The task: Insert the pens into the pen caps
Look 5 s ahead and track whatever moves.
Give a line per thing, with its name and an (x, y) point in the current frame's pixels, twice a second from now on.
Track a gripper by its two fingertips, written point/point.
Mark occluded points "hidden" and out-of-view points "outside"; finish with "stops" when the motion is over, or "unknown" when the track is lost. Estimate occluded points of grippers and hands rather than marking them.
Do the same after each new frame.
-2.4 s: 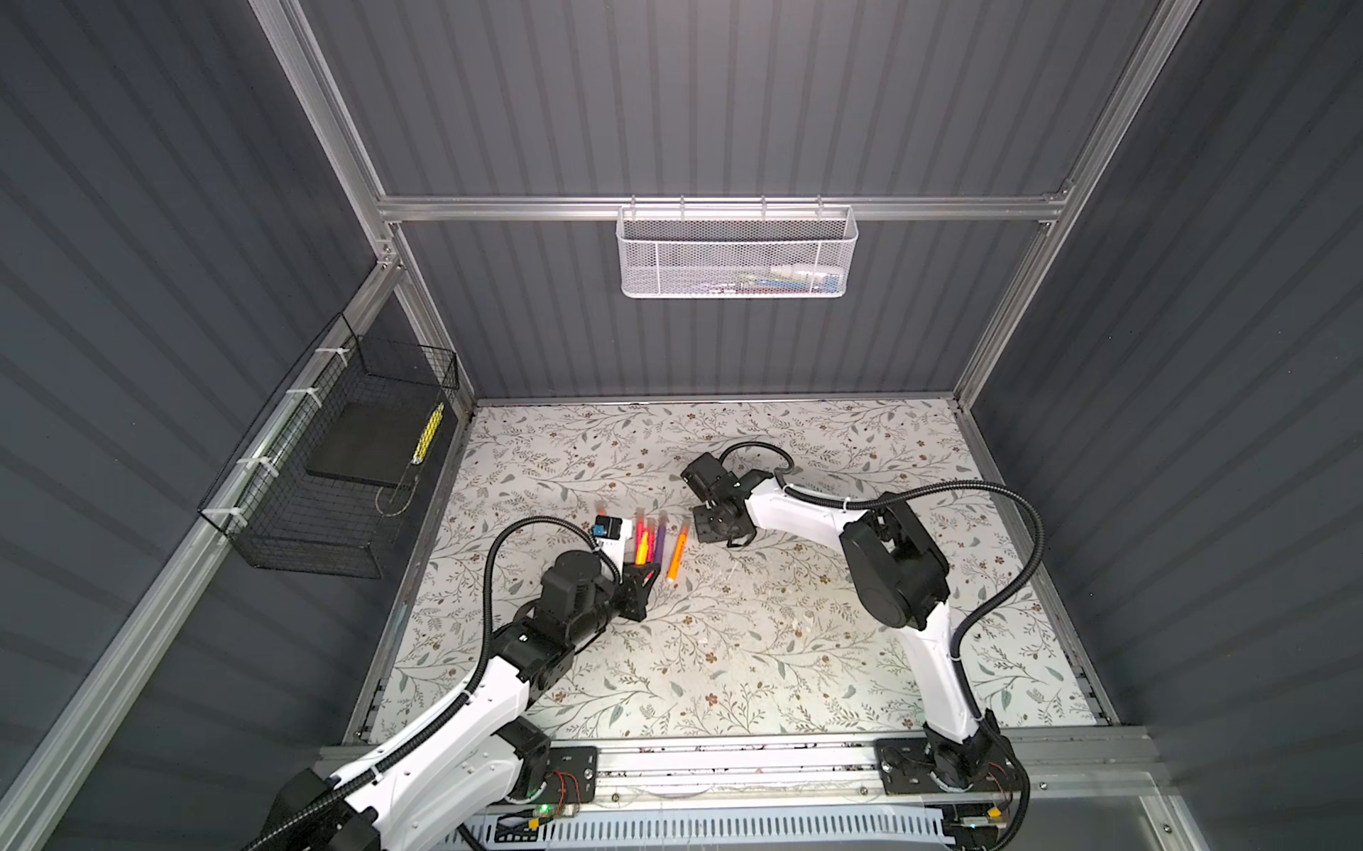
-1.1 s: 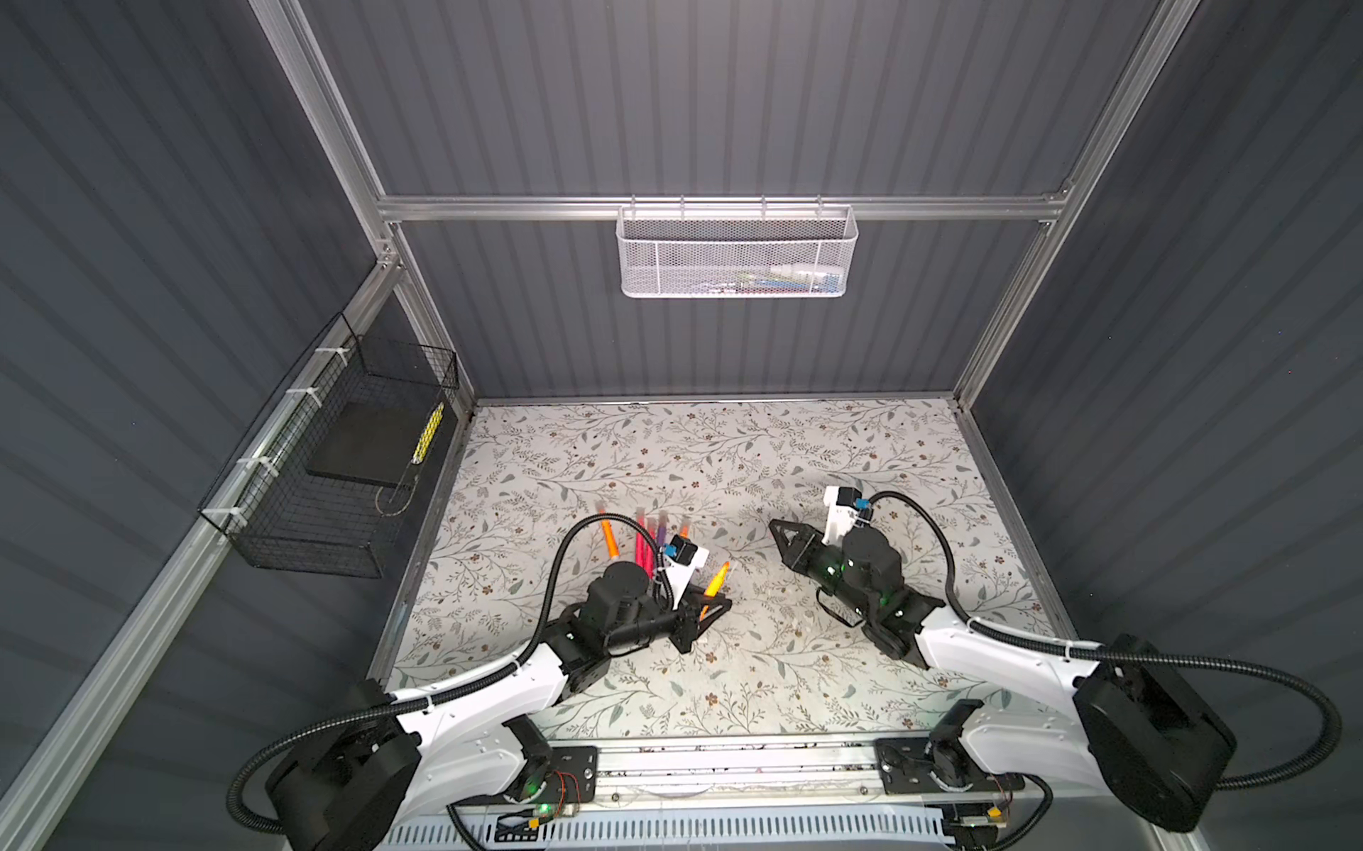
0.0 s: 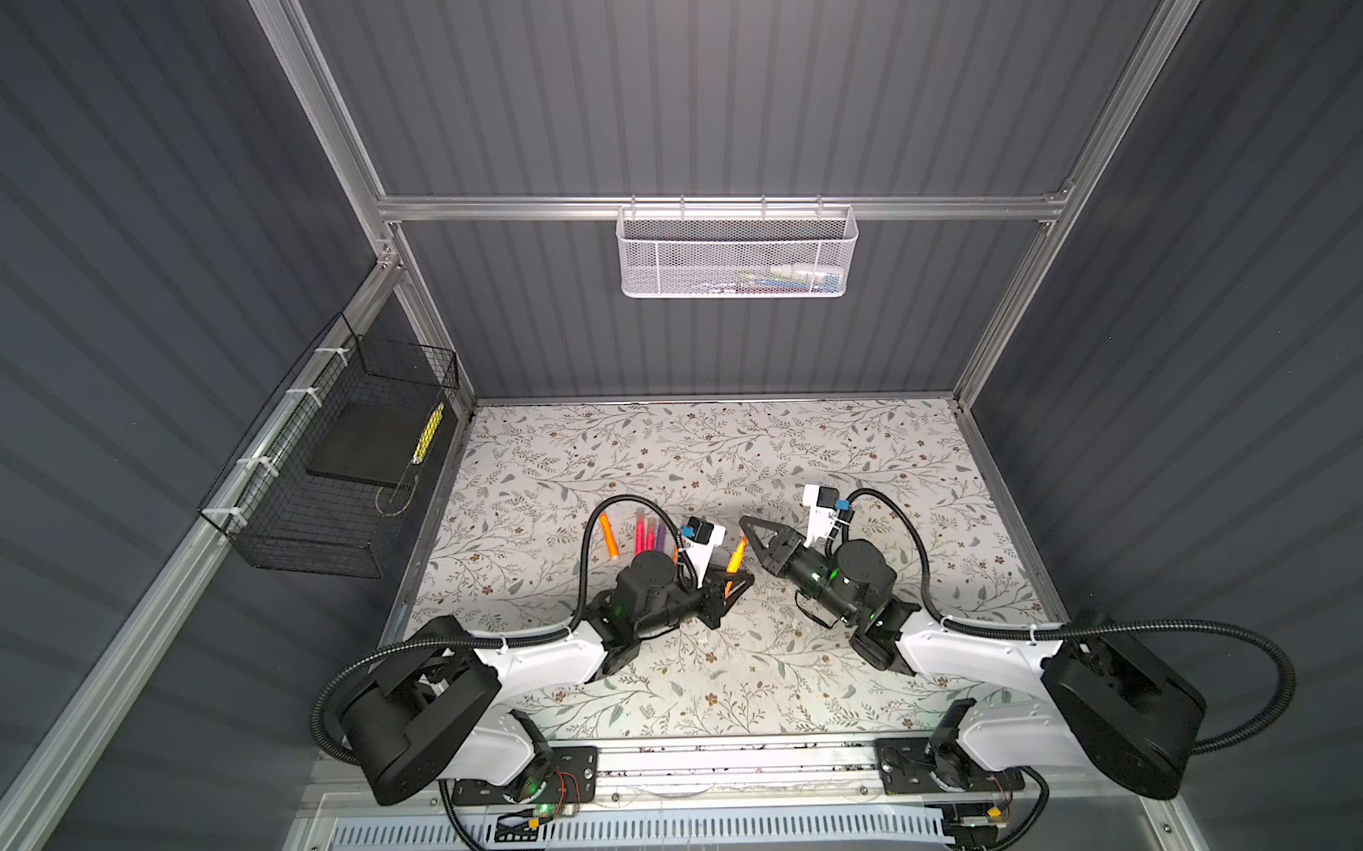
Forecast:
translucent pen cap: hidden hidden (747, 528) (747, 529) (746, 529) (746, 542) (746, 560) (743, 567) (740, 561) (738, 552) (737, 543)
robot's right gripper: (741, 521)/(744, 522) (742, 525)/(744, 526) (744, 521)/(747, 520) (743, 528)/(745, 527) (742, 553)/(751, 543) (774, 555)/(790, 541) (747, 544)/(768, 533) (733, 543)/(748, 535) (732, 546)/(736, 543) (732, 534)/(736, 532) (733, 525)/(737, 523)

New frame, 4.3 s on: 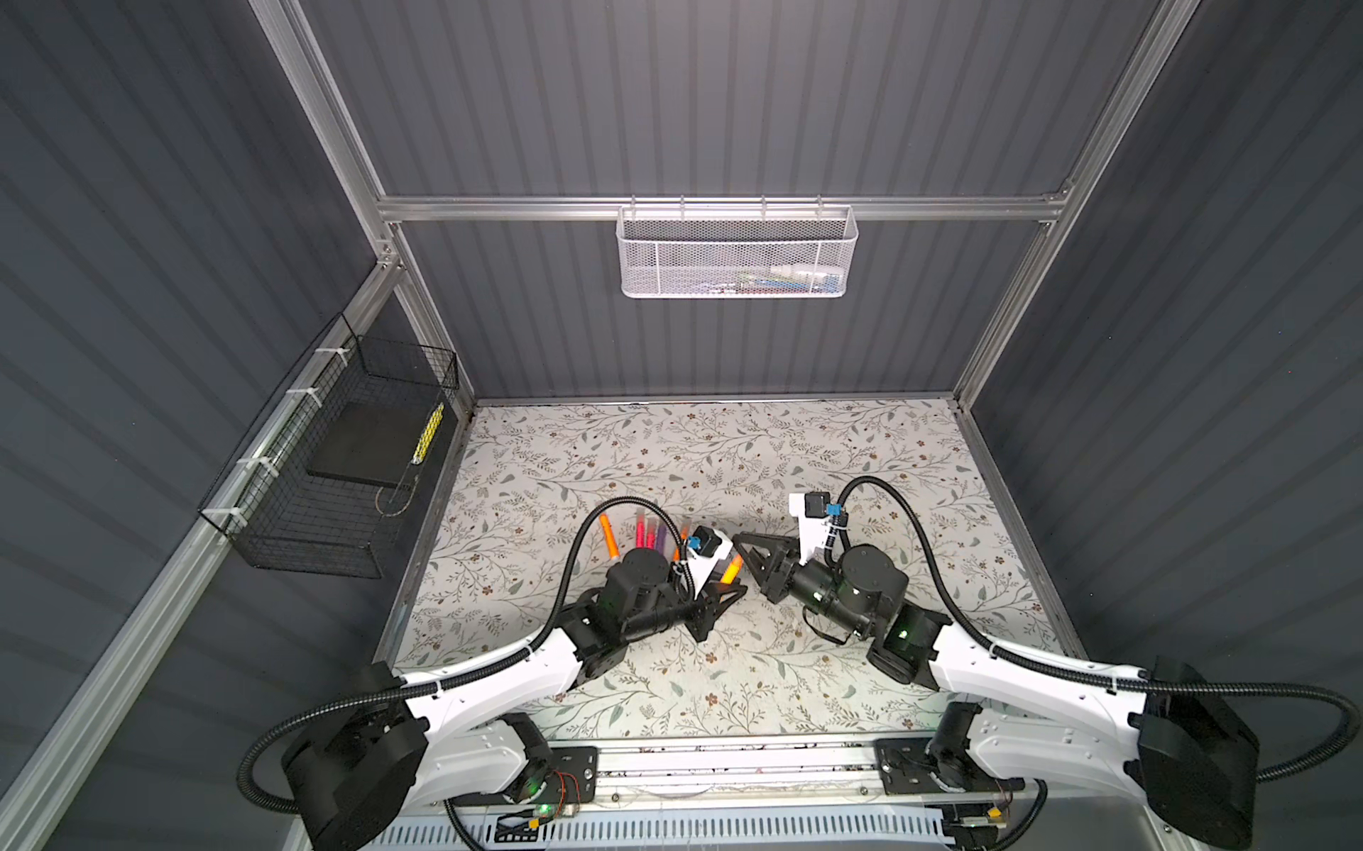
orange pen: (728, 577) (725, 566) (722, 563) (718, 564) (714, 566) (704, 564) (696, 562) stops
translucent pen cap: (739, 557) (737, 547) (735, 543) (732, 545) (729, 547) (716, 546) (704, 544) (699, 543) hidden hidden (699, 547)
robot's left gripper: (739, 581)/(744, 587) (738, 565)/(742, 570) (729, 558)/(733, 563) (720, 553)/(725, 559) (728, 568)/(731, 573) (689, 521)/(695, 524) (697, 577)/(703, 579) (690, 565)/(696, 566) (687, 540)/(710, 546) (532, 486)/(574, 471) (491, 524)/(542, 505)
robot's right gripper: (733, 540)/(737, 538) (734, 528)/(738, 525) (725, 523)/(730, 521) (719, 521)/(724, 520) (725, 534)/(728, 532) (733, 589)/(754, 575) (804, 559)/(837, 563) (803, 564)/(839, 570) (814, 529)/(864, 544) (896, 495)/(955, 509) (905, 502)/(960, 513)

